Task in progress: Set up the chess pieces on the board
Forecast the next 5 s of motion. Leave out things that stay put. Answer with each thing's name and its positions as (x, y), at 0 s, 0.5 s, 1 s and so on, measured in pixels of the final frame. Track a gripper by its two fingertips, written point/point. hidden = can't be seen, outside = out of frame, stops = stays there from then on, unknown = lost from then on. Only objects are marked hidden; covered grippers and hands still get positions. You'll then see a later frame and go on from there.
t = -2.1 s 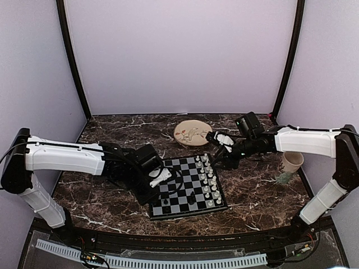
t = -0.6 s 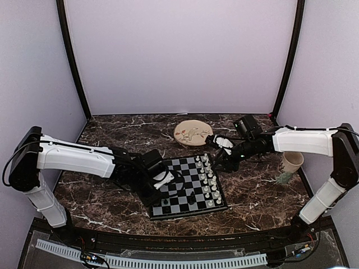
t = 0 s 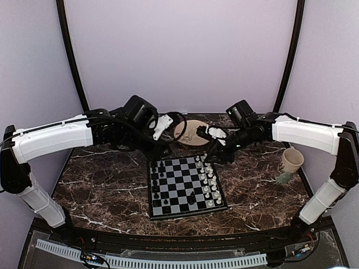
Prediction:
black chess pawn: (192, 194) (192, 194) (192, 194) (190, 189) (179, 179) (169, 177) (165, 179) stops
left gripper: (165, 157)/(169, 153) (142, 126)/(144, 121) (140, 125)/(143, 120) stops
right gripper: (205, 159)/(211, 163) (191, 191)/(196, 194) (191, 192)/(195, 194) (188, 188)/(191, 189) (178, 178)/(181, 179) (167, 175)/(171, 177) (163, 178)/(167, 179) (162, 179)/(166, 181) (175, 179)/(179, 182) (189, 190)/(194, 193) (191, 197)/(195, 199)

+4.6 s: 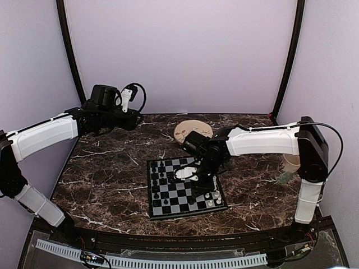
black chess pawn: (192, 200) (192, 200) (192, 200) (189, 193) (177, 186) (170, 185) (165, 187) stops
right gripper: (191, 195)/(195, 198) (191, 198)/(195, 200) (191, 198)/(194, 200) (187, 191)/(190, 193) (175, 184)/(179, 186) (168, 183)/(171, 185) (164, 185)/(167, 187) (162, 185)/(167, 187) (171, 183)/(176, 186) (182, 191)/(188, 195) (182, 197)/(191, 201)

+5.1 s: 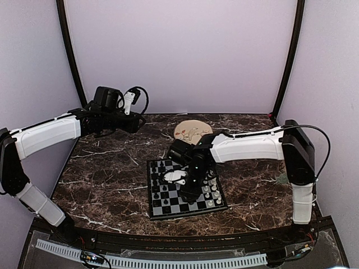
black chess rook: (191, 201) (191, 201) (192, 200) (192, 186) (191, 162) (188, 156) (187, 155) (186, 154) (183, 154) (167, 163) (156, 199)
left gripper: (142, 126)/(145, 121) (142, 127)/(145, 122) (143, 128)/(146, 123) (147, 128)/(149, 124) (155, 130)/(157, 126) (172, 146)/(174, 141) (183, 154)/(184, 149) (185, 155)/(187, 152) (182, 155)/(184, 152) (166, 164)/(169, 161) (155, 201)/(159, 197)
right gripper: (181, 198)/(191, 202) (187, 199)/(194, 202) (190, 198)/(194, 201) (191, 185)/(194, 187) (189, 160)/(193, 163) (187, 154)/(191, 157) (186, 154)/(189, 156) (185, 154)/(189, 157) (185, 159)/(191, 163) (201, 164)/(208, 168) (203, 162)/(209, 167)

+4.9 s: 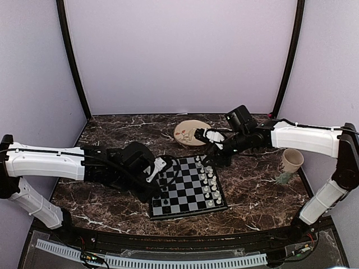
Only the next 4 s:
black chess rook: (156, 197) (156, 208) stops
left gripper: (155, 198)/(159, 194) (155, 210)/(159, 206) (155, 211)/(159, 207) (155, 211)/(159, 207) (155, 212)/(159, 207) (155, 211)/(161, 205) (156, 187)/(163, 181) (144, 122)/(148, 116) (138, 128)/(141, 120)
right gripper: (203, 162)/(209, 166) (203, 163)/(209, 167) (202, 163)/(208, 168) (201, 164)/(208, 168) (201, 164)/(208, 169) (202, 162)/(209, 167) (215, 143)/(222, 148) (256, 97)/(264, 110) (271, 91)/(275, 105)

